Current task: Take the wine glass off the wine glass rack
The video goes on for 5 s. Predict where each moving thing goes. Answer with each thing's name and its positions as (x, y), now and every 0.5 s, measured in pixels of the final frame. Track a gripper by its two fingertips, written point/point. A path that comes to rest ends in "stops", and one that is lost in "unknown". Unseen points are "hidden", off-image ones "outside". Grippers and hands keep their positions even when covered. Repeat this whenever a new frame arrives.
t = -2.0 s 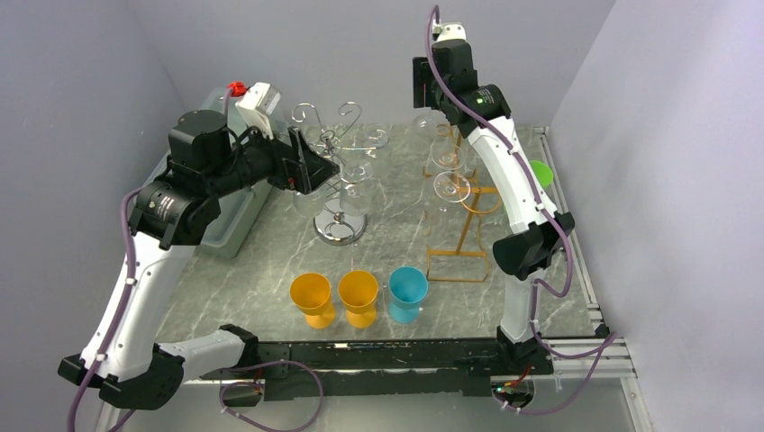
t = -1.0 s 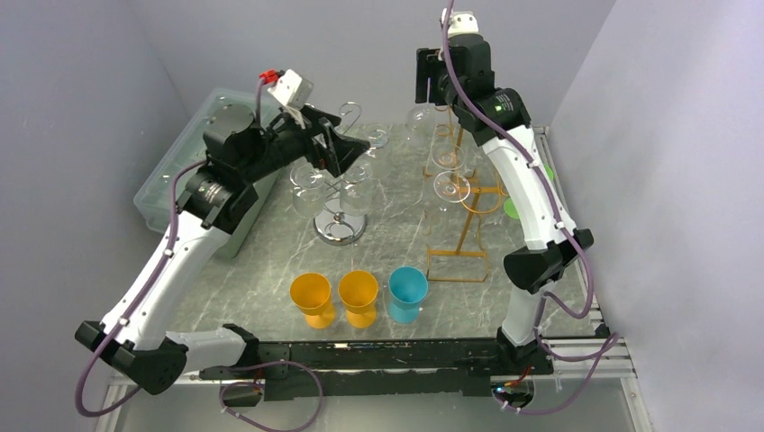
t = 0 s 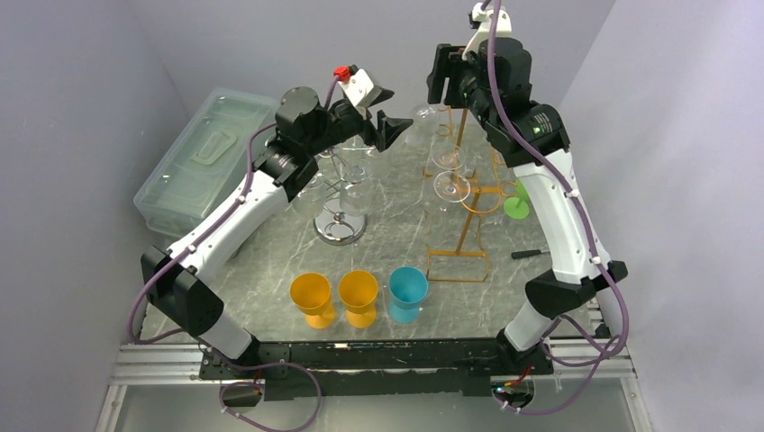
clear wine glass: (427, 118) (430, 122) (433, 123) (438, 122) (440, 118) (397, 99) (363, 94) (360, 94) (364, 97) (367, 97) (374, 91)
robot's left gripper: (394, 95)/(412, 121) (431, 87)/(446, 118) (445, 92)/(456, 113) (465, 103)/(466, 106) (466, 102)/(467, 104) (413, 59)/(414, 59) (342, 54)/(342, 53) (346, 63)/(347, 62) (351, 70)/(352, 68) (355, 67)/(355, 66) (357, 73)/(359, 60)
robot's right gripper: (430, 79)/(462, 78) (434, 80)/(467, 79) (438, 84)/(470, 83) (441, 81)/(473, 81) (451, 79)/(494, 80) (461, 102)/(501, 99) (428, 130)/(452, 121) (404, 126)/(419, 118) (399, 118)/(409, 113) (396, 111)/(399, 109) (399, 108)/(400, 108)

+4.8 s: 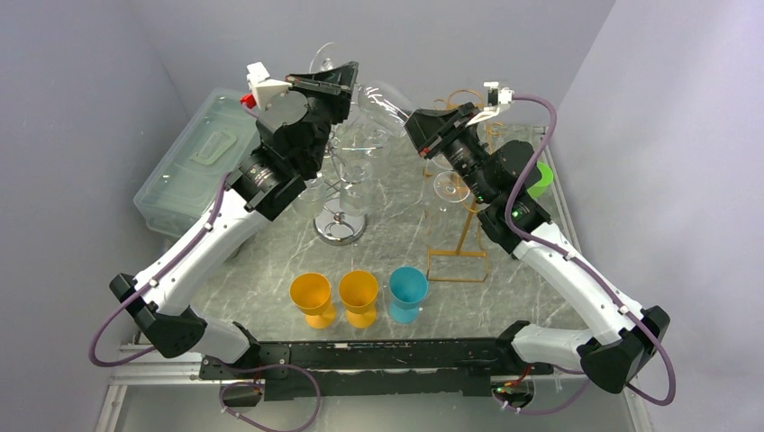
clear wine glass: (368, 95) (388, 82) (444, 55) (509, 68) (559, 113) (578, 142) (570, 172) (547, 194) (523, 216) (516, 221) (515, 222)
robot's left gripper: (354, 67)/(355, 65) (355, 86)/(370, 54) (332, 91)/(362, 72) (319, 116)/(358, 121) (317, 144)/(354, 160) (310, 152)/(347, 171) stops
robot's right gripper: (399, 108)/(400, 108) (417, 99)/(418, 99) (471, 77)/(472, 77) (528, 93)/(530, 93) (575, 137)/(576, 138) (595, 163)/(596, 165) (585, 191)/(586, 192) (560, 218)/(562, 219) (542, 221)/(543, 222) (536, 226)/(538, 227) (535, 228)/(538, 230)

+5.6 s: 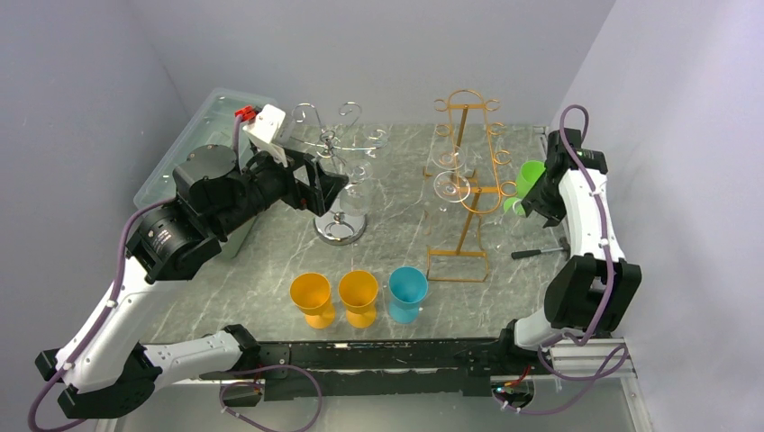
clear wine glass: (445, 168) (445, 168) (445, 168) (445, 168) (445, 168) (445, 168) (443, 171) (435, 174) (429, 176) (424, 177) (421, 177)
robot's left gripper: (310, 157)/(347, 177) (313, 157)/(349, 177) (317, 152)/(354, 170) (316, 151)/(354, 167) (321, 148)/(360, 163) (322, 148)/(360, 163) (321, 148)/(360, 162) (321, 148)/(360, 162) (322, 147)/(361, 162) (344, 154)/(376, 174) (382, 151)/(399, 170)
robot's right gripper: (531, 216)/(545, 226) (539, 198)/(560, 213) (542, 127)/(573, 148) (436, 145)/(480, 149) (429, 155)/(472, 153) (427, 160)/(468, 157) (430, 159)/(460, 156) (431, 152)/(462, 149) (427, 148)/(457, 145) (421, 150)/(451, 146) (416, 149)/(446, 146)

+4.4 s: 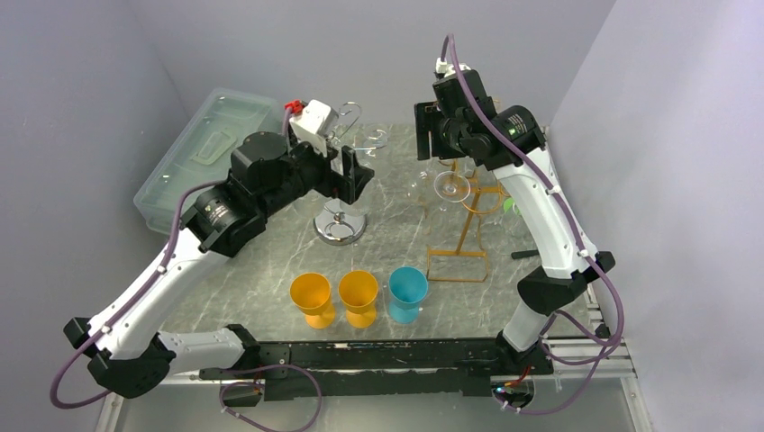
robot's left gripper: (339, 153)/(373, 171) (377, 152)/(396, 172) (397, 152)/(411, 169) (411, 153)/(422, 168) (423, 156)/(432, 171) (432, 154)/(440, 167) (440, 151)/(447, 162) (448, 148)/(452, 154) (452, 149)/(455, 155) (455, 147)/(457, 152) (453, 142)/(454, 143)
robot's right gripper: (422, 149)/(452, 146) (416, 150)/(447, 146) (418, 147)/(449, 144) (422, 145)/(454, 143) (424, 144)/(455, 142) (424, 143)/(455, 142) (429, 142)/(461, 141) (430, 143)/(461, 142) (433, 143)/(464, 142) (434, 136)/(466, 136) (425, 127)/(461, 129)

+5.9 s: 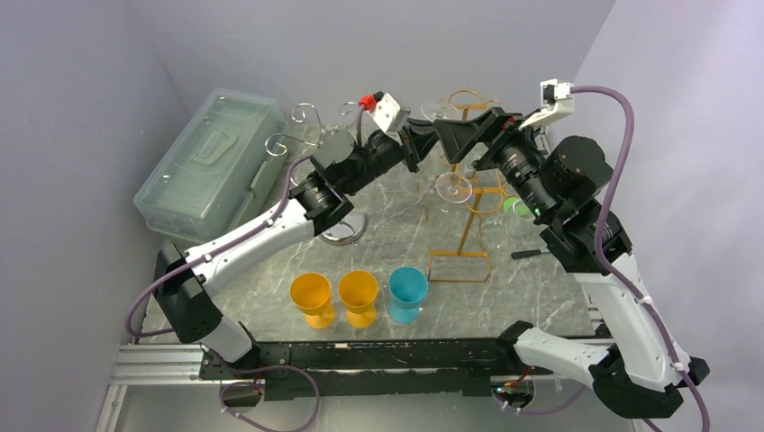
clear wine glass: (423, 158) (415, 134) (400, 111) (396, 104) (399, 104) (398, 99) (408, 91) (485, 51) (534, 89) (580, 133) (576, 185)
robot's left gripper: (446, 127)/(446, 127) (433, 103)/(433, 103) (391, 67)/(391, 67) (383, 62)/(384, 62) (385, 66)/(385, 66) (379, 65)/(379, 64) (380, 91)/(392, 70) (361, 104)/(390, 97) (336, 127)/(373, 140) (334, 146)/(369, 167) (334, 151)/(368, 174)
robot's right gripper: (437, 120)/(471, 120) (447, 130)/(479, 127) (444, 151)/(472, 142) (433, 142)/(451, 134) (421, 131)/(432, 125) (424, 119)/(424, 119) (434, 114)/(435, 114) (506, 75)/(507, 75) (562, 87)/(563, 88) (595, 152)/(596, 153) (596, 211)/(596, 212)

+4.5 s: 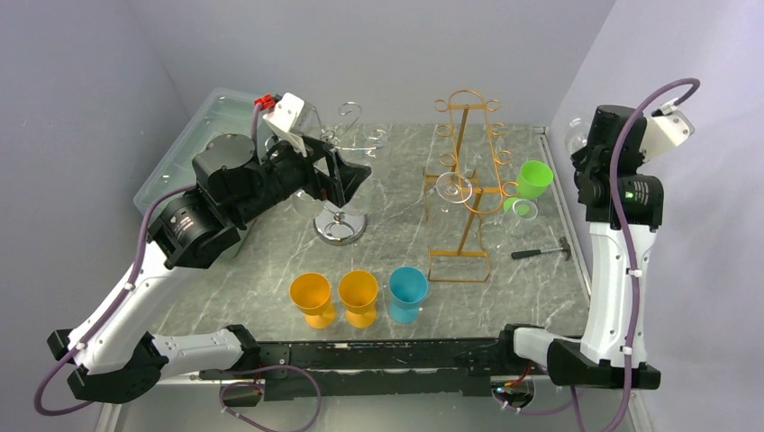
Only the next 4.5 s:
clear wine glass: (584, 137) (575, 189) (558, 209) (549, 214) stops
robot's right gripper: (596, 157)/(597, 158) (595, 211)/(596, 212) (577, 217)/(577, 218) (568, 222)/(568, 223) (563, 226)/(564, 227) (561, 226)/(563, 228) (562, 212)/(570, 222) (564, 197)/(576, 212) (559, 156)/(582, 180) (492, 136)/(531, 152)

